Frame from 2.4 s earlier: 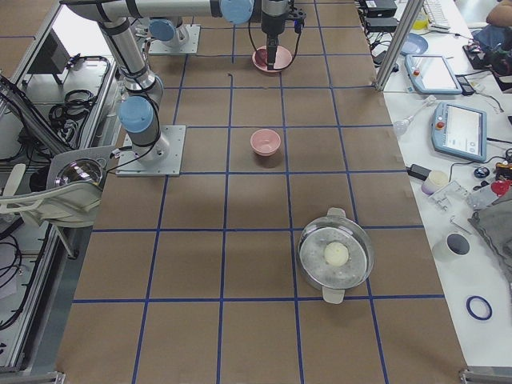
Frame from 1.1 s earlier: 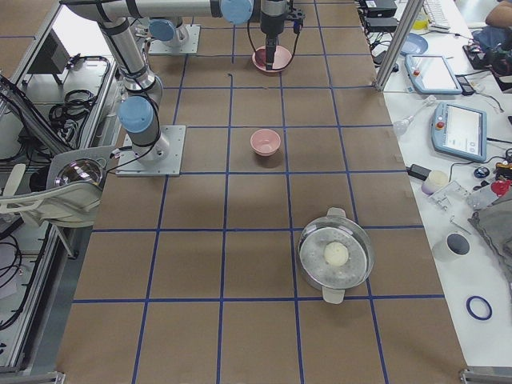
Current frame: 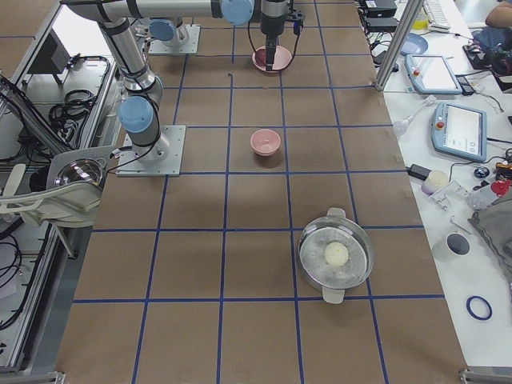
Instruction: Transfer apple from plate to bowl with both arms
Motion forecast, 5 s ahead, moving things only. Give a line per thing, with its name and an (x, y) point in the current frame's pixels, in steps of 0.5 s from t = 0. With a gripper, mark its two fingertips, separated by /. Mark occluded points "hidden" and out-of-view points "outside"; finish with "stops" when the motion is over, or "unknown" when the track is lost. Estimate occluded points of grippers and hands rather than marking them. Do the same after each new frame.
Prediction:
robot's left gripper: outside outside outside outside outside (273, 17)/(284, 23) (263, 36)/(278, 39) (259, 46)/(274, 50) (262, 51)/(277, 55) (258, 56)/(273, 60) (257, 58)/(271, 63)
robot's right gripper: (270, 56)/(269, 71) (270, 56)/(269, 72) (270, 57)/(269, 72) (271, 57)/(270, 72) (277, 73)/(275, 89) (273, 113)/(271, 130) (267, 140)/(266, 158) (266, 149)/(264, 164) (263, 155)/(263, 159) (264, 148)/(264, 149) (264, 116)/(264, 117)

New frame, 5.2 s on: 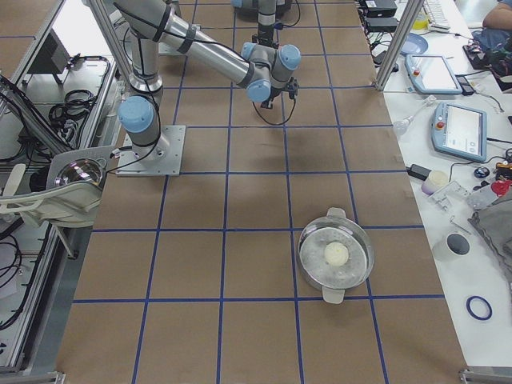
red apple: hidden hidden hidden hidden hidden hidden (263, 84) (262, 87) (261, 90) (261, 93) (261, 94)
robot's left gripper: (259, 59)/(270, 63) (268, 47)/(276, 51) (276, 35)/(280, 40) (277, 38)/(279, 45) (272, 55)/(274, 63) (268, 72)/(271, 81) (266, 82)/(268, 91) (264, 85)/(266, 94) (263, 86)/(265, 96) (261, 85)/(263, 97) (266, 68)/(269, 81)
robot's right gripper: (263, 108)/(263, 109) (259, 105)/(259, 106) (262, 99)/(262, 108) (277, 86)/(278, 102) (278, 73)/(278, 90) (276, 71)/(276, 88) (275, 71)/(274, 87) (275, 68)/(274, 84) (274, 65)/(273, 81) (273, 61)/(272, 77) (273, 60)/(273, 76)

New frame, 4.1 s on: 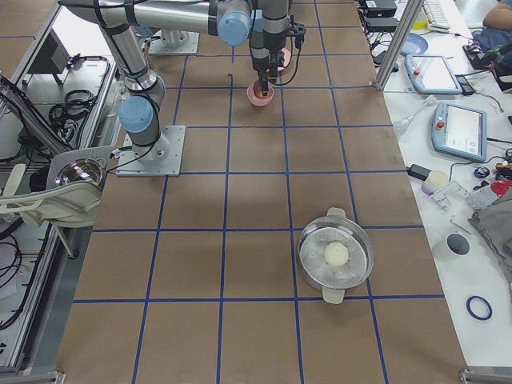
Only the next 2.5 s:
robot's left gripper: (263, 86)/(265, 96) (261, 84)/(264, 96) (267, 65)/(270, 78) (275, 28)/(277, 40) outside outside

